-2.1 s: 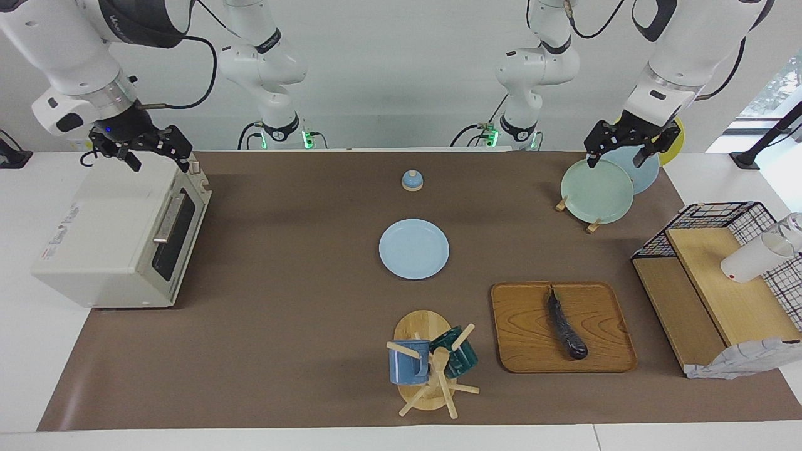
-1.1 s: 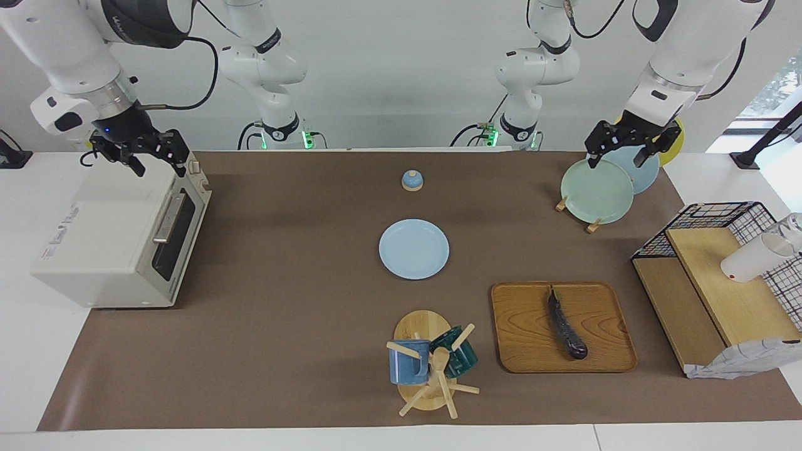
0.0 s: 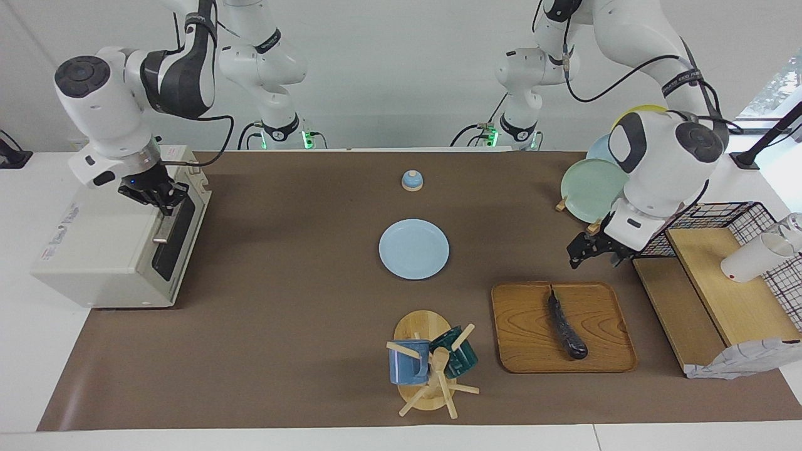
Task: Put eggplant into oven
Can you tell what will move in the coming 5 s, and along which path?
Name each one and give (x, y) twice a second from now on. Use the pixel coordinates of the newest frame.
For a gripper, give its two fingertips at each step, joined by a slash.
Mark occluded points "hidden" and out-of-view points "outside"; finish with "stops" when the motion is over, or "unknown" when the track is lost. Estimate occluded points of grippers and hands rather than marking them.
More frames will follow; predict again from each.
dark purple eggplant: (565, 327) (565, 327) (565, 327) (565, 327) (565, 318) (546, 282) (480, 242) (428, 238) (418, 246) stops
oven door with glass window: (177, 233) (177, 233) (185, 235) (197, 241) (208, 249) (216, 253) stops
robot's left gripper: (573, 279)/(609, 276) (555, 315)/(590, 313) (548, 320)/(583, 320) (548, 321)/(573, 321) (556, 320)/(566, 320) (542, 271)/(553, 270) (460, 233)/(470, 233) (414, 237)/(423, 237) (407, 243)/(421, 243) (433, 245)/(467, 242) (518, 260)/(554, 258)
robot's right gripper: (167, 214)/(167, 214) (170, 215)/(170, 215) (188, 218)/(189, 218) (228, 234)/(229, 234) (249, 250)/(250, 250) (253, 258)/(254, 258) (263, 259)/(263, 259) (262, 251)/(263, 251) (261, 223)/(273, 223) (273, 226)/(287, 226) (378, 218)/(392, 218)

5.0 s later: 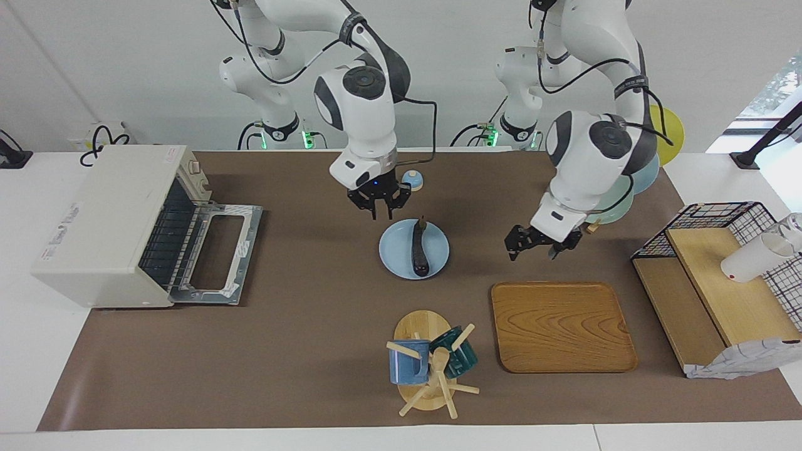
dark purple eggplant: (417, 248) (417, 248) (417, 248) (417, 248) (386, 249) (278, 250) (253, 243) hidden (164, 242) stops
light blue plate: (414, 249) (414, 249) (414, 249) (414, 249) (384, 248) (280, 246) (213, 238) (168, 237) (178, 237) stops
robot's left gripper: (514, 259)/(549, 258) (575, 242)/(613, 242) (585, 190)/(626, 190) (580, 176)/(622, 176) (584, 173)/(626, 174) stops
robot's right gripper: (374, 219)/(389, 218) (442, 237)/(456, 236) (444, 245)/(457, 243) (441, 248)/(448, 247) (423, 247)/(424, 246) (315, 246)/(316, 246) (215, 229)/(216, 229) (207, 235)/(208, 235) (197, 233)/(221, 233) (245, 258)/(259, 258) (255, 269)/(255, 269)

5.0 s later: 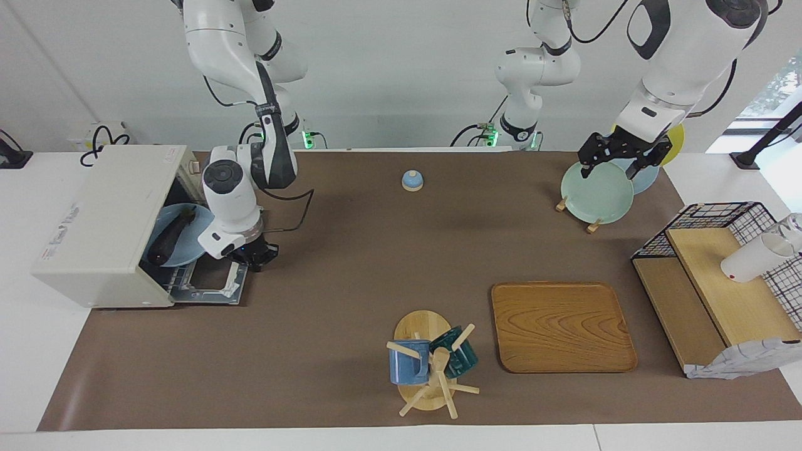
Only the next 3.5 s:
light blue plate: (178, 236) (167, 232) (153, 233) stops
oven door with glass window: (217, 253) (206, 248) (185, 235) (178, 233) stops
robot's right gripper: (255, 269)/(256, 269) (241, 255)/(241, 255) (192, 232)/(193, 232) (153, 199)/(171, 198) (129, 177)/(177, 175) (135, 170)/(182, 169) (132, 166)/(180, 165) (131, 163)/(179, 164)

